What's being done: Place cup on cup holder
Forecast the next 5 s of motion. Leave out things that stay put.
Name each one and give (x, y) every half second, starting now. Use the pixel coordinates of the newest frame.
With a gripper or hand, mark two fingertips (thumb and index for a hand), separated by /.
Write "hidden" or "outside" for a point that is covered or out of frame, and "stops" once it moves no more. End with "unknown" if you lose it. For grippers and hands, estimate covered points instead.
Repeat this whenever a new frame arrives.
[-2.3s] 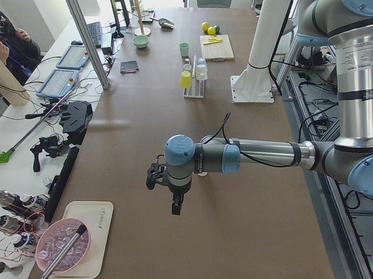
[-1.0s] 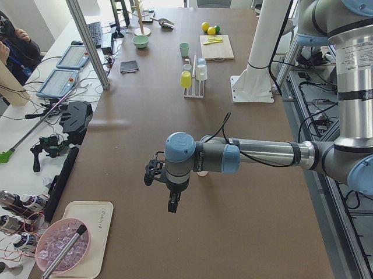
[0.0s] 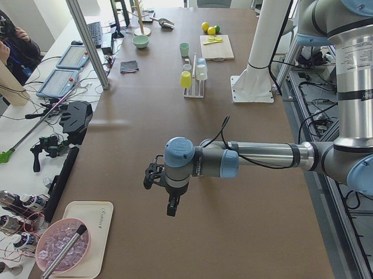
hand on the right: (19, 30)/(15, 31) (18, 30)/(14, 31) (17, 30)/(13, 31) (17, 31)/(12, 32) (15, 34)/(10, 36) (14, 36)/(9, 39) (12, 37)/(7, 40) (9, 38)/(4, 40) (6, 39)/(2, 41) (4, 40)/(1, 43) (3, 42)/(0, 45)
robot's left gripper: (173, 212)/(179, 191) (172, 213)/(179, 193) (160, 209)/(171, 192) (146, 195)/(161, 185) (142, 179)/(159, 174) (142, 158)/(161, 156) (158, 152)/(176, 153) (173, 146)/(191, 145) (185, 150)/(202, 149) (194, 156)/(210, 155) (198, 160)/(214, 160)
robot's right gripper: (186, 3)/outside (187, 3)/outside (187, 3)/outside (187, 3)/outside (187, 4)/(188, 0) (186, 4)/(187, 0) (186, 4)/outside (186, 3)/outside (183, 2)/outside (182, 3)/outside (180, 4)/outside

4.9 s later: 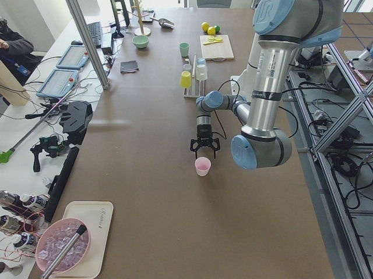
hand on the right: (3, 42)/(0, 44) (2, 44)/(0, 47) (2, 46)/(0, 49) (14, 49)/(12, 53) (30, 53)/(27, 57) (34, 54)/(34, 59) (37, 55)/(41, 60) stops
robot's left gripper: (197, 160)/(214, 159) (194, 161)/(211, 161) (190, 163)/(207, 164) (190, 169)/(207, 170) (191, 172)/(208, 173) (192, 176)/(209, 177) (192, 178)/(209, 179) stops
robot's right gripper: (181, 4)/outside (179, 8)/(178, 3) (177, 15)/(174, 10) (178, 23)/(173, 18) (175, 27)/(171, 21) (176, 31)/(172, 25) (182, 38)/(176, 32) (180, 43)/(175, 37) (182, 46)/(175, 40) (181, 48)/(174, 43) (184, 51)/(176, 45)

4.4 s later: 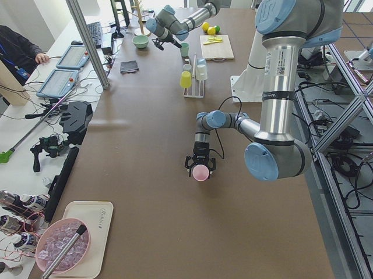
pink cup: (200, 173) (200, 173) (197, 172) (192, 167) (187, 163) (180, 155) (170, 141) (157, 123) (156, 121) (156, 111) (156, 100)
robot's left gripper: (190, 177)/(208, 179) (190, 178)/(207, 180) (191, 179)/(207, 181) (192, 179)/(205, 181) (186, 173)/(199, 175) (172, 160)/(185, 162) (158, 141)/(171, 143) (149, 126)/(162, 130) (148, 122)/(160, 126) (145, 118)/(158, 120) (142, 104)/(154, 107)
robot's right gripper: (182, 47)/(175, 42) (183, 50)/(176, 45) (185, 52)/(178, 46) (187, 52)/(179, 47) (187, 51)/(178, 47) (188, 52)/(179, 47) (189, 52)/(180, 48) (189, 52)/(181, 48) (189, 51)/(181, 48) (187, 46)/(181, 43) (187, 38)/(180, 35)

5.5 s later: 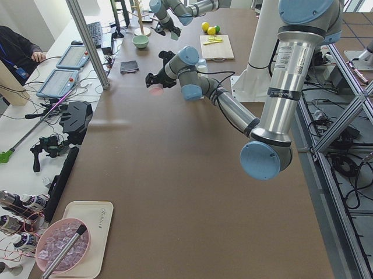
pink cup: (156, 90) hidden hidden hidden (208, 62) (209, 64) (210, 66) (210, 66) (209, 67) (207, 69) (206, 71)
green cup: (175, 35) (169, 34) (165, 34) (163, 35) (163, 39) (165, 45) (167, 51) (170, 50) (175, 51) (180, 53) (185, 54)
hand on the right: (33, 56)/(37, 61) (23, 52)/(22, 58) (11, 47)/(9, 53) (4, 43)/(1, 48) (2, 41)/(0, 45) (2, 42)/(0, 45) (2, 42)/(0, 45) (3, 41)/(0, 45) (3, 41)/(0, 44) stops
robot's left gripper: (148, 86)/(160, 89) (166, 66)/(177, 67) (190, 55)/(202, 56) (201, 58)/(212, 57) (200, 64)/(211, 63) (200, 65)/(211, 65) (204, 66)/(214, 67) (203, 65)/(213, 67) (202, 66)/(212, 67) (202, 68)/(211, 69) (201, 68)/(211, 70)
robot's right gripper: (181, 36)/(174, 33) (174, 34)/(167, 32) (170, 36)/(164, 35) (168, 36)/(161, 35) (167, 40)/(160, 40) (167, 46)/(160, 45) (170, 54)/(163, 53) (173, 52)/(164, 51) (177, 49)/(168, 48) (182, 54)/(173, 52) (188, 56)/(179, 54)

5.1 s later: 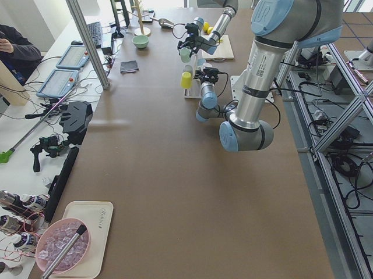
pink cup: (206, 71) (205, 74) (204, 76) (203, 78) hidden hidden hidden hidden hidden hidden (202, 80)
green cup: (185, 55) (187, 55) (188, 55) (189, 56) (189, 59) (189, 62) hidden hidden (189, 63) stops
hand on the right: (5, 40)/(0, 41) (5, 40)/(0, 41) (6, 40)/(0, 40) (6, 39)/(0, 40) (6, 39)/(0, 39) (5, 38)/(0, 38) (6, 36)/(0, 37) (7, 34)/(0, 35) stops
robot's left gripper: (200, 68)/(210, 70) (200, 68)/(210, 70) (199, 68)/(212, 70) (199, 67)/(212, 70) (196, 64)/(209, 65) (185, 62)/(199, 63) (168, 70)/(182, 70) (155, 91)/(168, 89) (150, 114)/(163, 111) (153, 128)/(164, 120) (154, 145)/(161, 133)
robot's right gripper: (189, 56)/(179, 54) (192, 57)/(183, 55) (193, 58)/(183, 55) (194, 56)/(185, 54) (195, 55)/(183, 53) (195, 54)/(183, 51) (194, 45)/(182, 43) (192, 32)/(181, 31) (190, 24)/(182, 22) (189, 17)/(185, 14) (190, 13)/(190, 7)

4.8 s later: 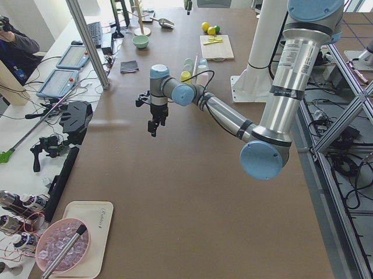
hand on the right: (7, 33)/(0, 33) (9, 32)/(1, 33) (10, 33)/(2, 34) (10, 36)/(2, 37) (9, 39)/(3, 40) (8, 39)/(3, 40) (8, 38)/(2, 38) (20, 42)/(17, 43) (36, 48)/(38, 50) (48, 52)/(54, 56) (48, 52)/(54, 56)
robot's left gripper: (154, 136)/(163, 126) (156, 157)/(161, 142) (162, 173)/(161, 154) (173, 194)/(171, 173) (185, 208)/(182, 187) (187, 211)/(184, 190) (184, 209)/(182, 188) (179, 213)/(183, 192) stops
robot's right gripper: (189, 15)/(187, 11) (193, 8)/(194, 3) (196, 2)/outside (195, 1)/outside stops

